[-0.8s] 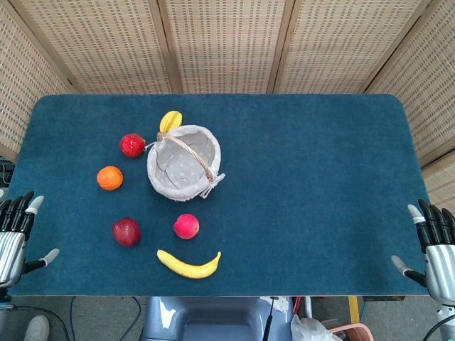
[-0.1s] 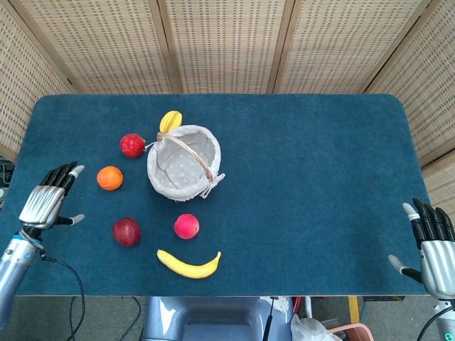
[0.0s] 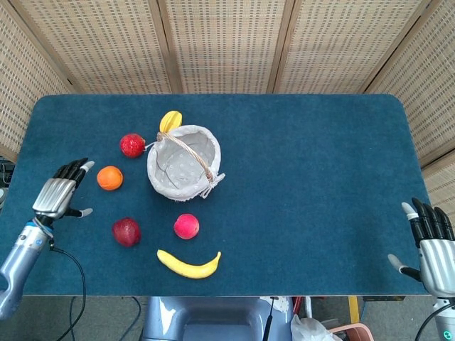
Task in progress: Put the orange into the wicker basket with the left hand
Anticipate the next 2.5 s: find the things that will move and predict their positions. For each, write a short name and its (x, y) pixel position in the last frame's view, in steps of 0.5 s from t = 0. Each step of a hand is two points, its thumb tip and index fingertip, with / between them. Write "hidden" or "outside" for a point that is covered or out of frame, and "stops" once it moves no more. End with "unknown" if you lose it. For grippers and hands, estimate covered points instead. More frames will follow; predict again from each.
orange: (109, 178) (109, 178) (105, 174) (136, 171) (172, 174) (188, 175)
left hand: (92, 210)/(93, 163) (114, 196)/(116, 154) (111, 187)/(109, 161) (141, 187)/(141, 156) (166, 182)/(163, 129) (121, 187)/(108, 131)
right hand: (389, 255)/(402, 203) (389, 253)/(403, 201) (388, 253)/(402, 201) (390, 254)/(406, 202) (396, 251)/(414, 200) (394, 254)/(411, 202)

